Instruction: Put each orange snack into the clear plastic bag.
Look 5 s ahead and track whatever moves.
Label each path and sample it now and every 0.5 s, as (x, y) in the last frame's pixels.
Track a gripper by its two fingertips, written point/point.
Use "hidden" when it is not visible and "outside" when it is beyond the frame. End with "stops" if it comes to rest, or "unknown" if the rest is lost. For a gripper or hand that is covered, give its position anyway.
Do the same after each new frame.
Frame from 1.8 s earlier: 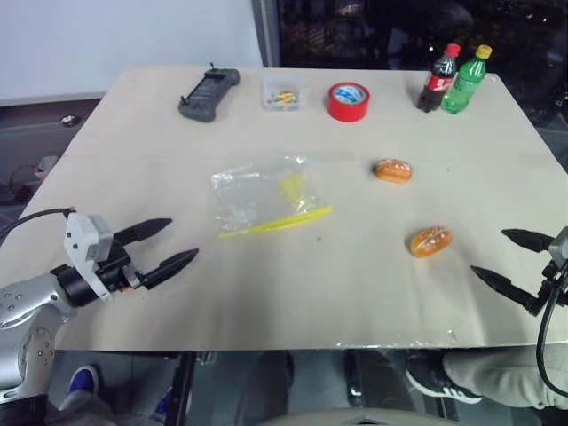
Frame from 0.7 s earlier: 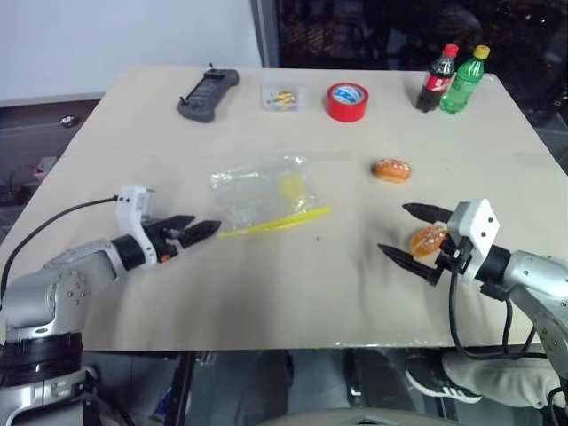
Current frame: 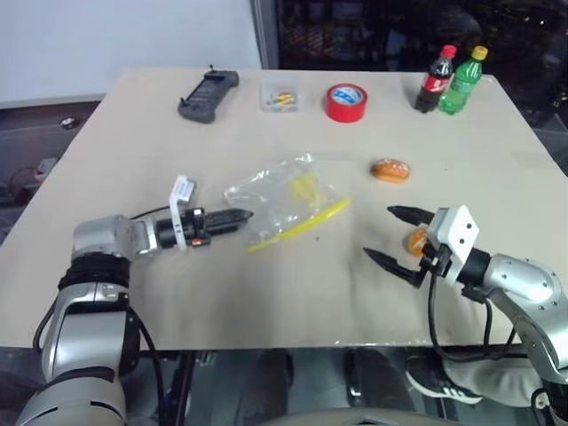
clear plastic bag with yellow zipper: (286, 201) (327, 194) (328, 191) (323, 185) (317, 178) (310, 170) (308, 168) (309, 169) (316, 175) (326, 182) (323, 171)
left gripper: (248, 220)/(254, 213) (294, 207)/(299, 201) (301, 199)/(305, 196) (300, 187)/(303, 184) (274, 183)/(278, 182) (268, 167)/(283, 184) (281, 160)/(300, 183) (302, 162)/(318, 179) (300, 168)/(308, 177) (292, 170)/(297, 175) (278, 168)/(280, 172)
right gripper: (387, 209)/(363, 248) (390, 204)/(363, 243) (376, 193)/(354, 230) (356, 183)/(344, 214) (344, 169)/(341, 179) (332, 165)/(330, 169) (322, 164)/(321, 167) (315, 162)/(313, 167) (342, 169)/(340, 173) (374, 176)/(372, 180) (375, 176)/(373, 180)

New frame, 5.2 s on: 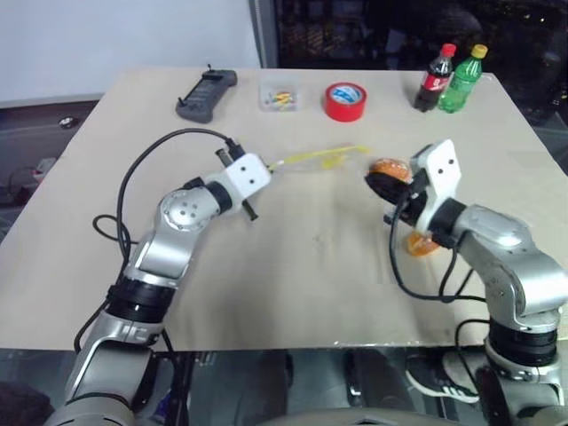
clear plastic bag with yellow zipper: (319, 162) (322, 172) (323, 174) (324, 177) (323, 178) (319, 171) (317, 173) (315, 175) (311, 170) (313, 174) (316, 185)
left gripper: (270, 166)/(272, 170) (279, 172)/(281, 177) (277, 176)/(280, 180) (280, 177)/(283, 181) (282, 180)/(285, 185) (281, 179)/(284, 184) (278, 183)/(280, 187) (274, 186)/(277, 190) (269, 184)/(272, 187) (278, 188)/(281, 192) (286, 203)/(288, 208)
right gripper: (367, 174)/(365, 178) (304, 162)/(300, 166) (305, 169)/(301, 173) (311, 175)/(308, 178) (319, 176)/(314, 180) (320, 151)/(304, 177) (337, 156)/(319, 180) (354, 162)/(335, 183) (361, 171)/(343, 191) (339, 184)/(335, 188) (344, 184)/(338, 195)

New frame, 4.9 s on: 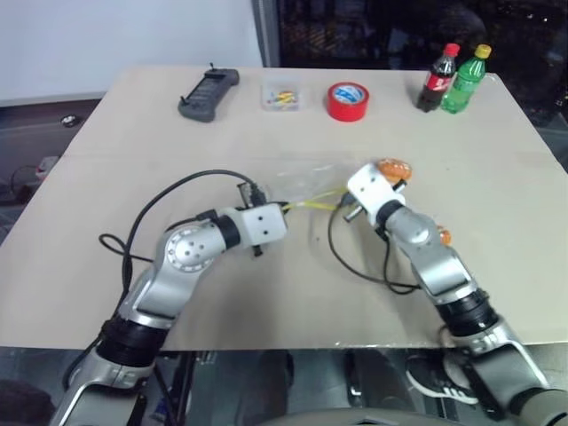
clear plastic bag with yellow zipper: (318, 185) (311, 185) (309, 182) (307, 180) (310, 176) (316, 176) (315, 187) (317, 177) stops
orange bread roll: (391, 170) (389, 170) (387, 170) (386, 170) (374, 195) (351, 192) (343, 178) (335, 179) stops
orange sesame bread roll: (430, 241) (428, 239) (426, 239) (425, 240) (427, 241) (427, 241) hidden (429, 241) (429, 240) (421, 236) (402, 230)
left gripper: (288, 203)/(289, 209) (280, 201)/(281, 206) (277, 200)/(279, 205) (274, 199)/(277, 203) (274, 191)/(277, 196) (286, 200)/(288, 206) (293, 215)/(296, 220) (273, 186)/(276, 191) (275, 189)/(278, 193) (274, 197)/(276, 201) (276, 196)/(279, 200)
right gripper: (346, 187)/(343, 193) (334, 172)/(319, 206) (364, 170)/(354, 193) (394, 168)/(390, 179) (385, 191)/(381, 200) (360, 193)/(355, 198) (349, 179)/(344, 185) (376, 183)/(356, 201) (445, 201)/(439, 245) (423, 212)/(427, 241) (414, 224)/(412, 232)

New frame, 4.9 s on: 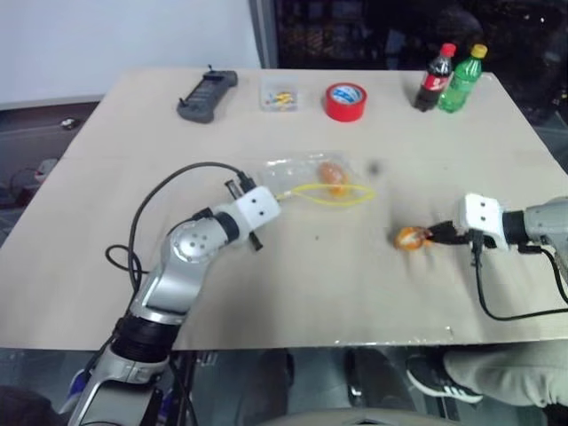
clear plastic bag with yellow zipper: (317, 180) (319, 180) (311, 184) (301, 181) (296, 180) (294, 181) (309, 175) (334, 184) (339, 194) stops
orange bread roll: (334, 179) (336, 180) (333, 179) (318, 176) (311, 175) (309, 175) (324, 170) (356, 180) (363, 193) (360, 197) (360, 197)
orange sesame bread roll: (414, 238) (354, 201) (328, 202) (318, 198) (313, 196) (312, 196) (324, 183) (344, 186) (349, 200) stops
left gripper: (275, 196)/(278, 201) (281, 193)/(284, 198) (290, 205)/(292, 209) (274, 198)/(279, 203) (267, 196)/(274, 201) (266, 199)/(274, 203) (271, 184)/(280, 188) (294, 189)/(299, 195) (310, 196)/(311, 203) stops
right gripper: (427, 229)/(425, 238) (364, 203)/(359, 207) (338, 200)/(334, 206) (355, 196)/(344, 210) (351, 189)/(341, 210) (343, 186)/(336, 204) (359, 174)/(356, 183) (390, 193)/(389, 199) (387, 199)/(383, 215) (342, 191)/(336, 211) (339, 192)/(336, 207)

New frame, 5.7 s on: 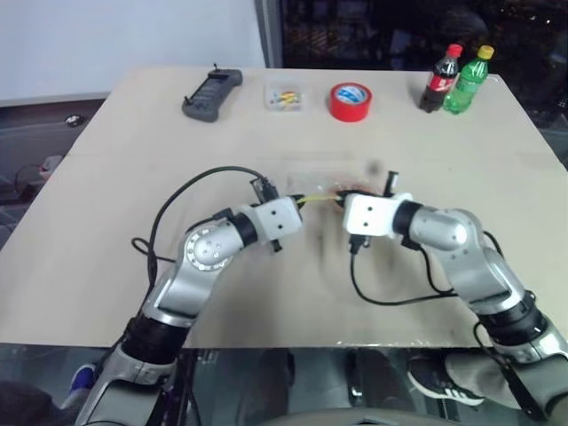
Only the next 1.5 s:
clear plastic bag with yellow zipper: (339, 193) (340, 188) (343, 180) (343, 186)
orange bread roll: (360, 196) (362, 190) (365, 184) (364, 185)
orange sesame bread roll: (350, 200) (337, 191) (325, 184) (320, 184)
left gripper: (304, 195)/(305, 202) (299, 183)/(300, 190) (297, 169)/(299, 177) (295, 187)/(296, 196)
right gripper: (336, 193)/(335, 201) (370, 187)/(368, 195) (397, 176)/(395, 184) (412, 189)/(409, 205)

